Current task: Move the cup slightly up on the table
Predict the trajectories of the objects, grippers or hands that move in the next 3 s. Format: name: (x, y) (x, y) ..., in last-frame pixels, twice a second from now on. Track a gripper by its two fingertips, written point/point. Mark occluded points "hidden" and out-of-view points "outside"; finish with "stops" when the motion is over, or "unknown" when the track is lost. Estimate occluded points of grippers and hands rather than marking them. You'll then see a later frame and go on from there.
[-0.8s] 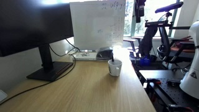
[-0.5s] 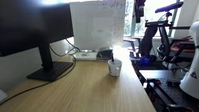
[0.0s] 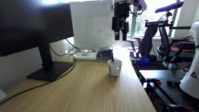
white patterned cup: (115, 68) (115, 68) (114, 68) (112, 68) (106, 68) (99, 70) (92, 73)
black pen: (113, 63) (113, 63) (113, 63) (110, 64) (105, 64) (99, 65) (92, 68)
gripper: (124, 41)/(117, 41) (114, 58)/(103, 60) (111, 64)/(100, 65) (108, 68)/(104, 68) (103, 67)/(102, 67) (92, 70)/(90, 71) (85, 75)/(83, 75)

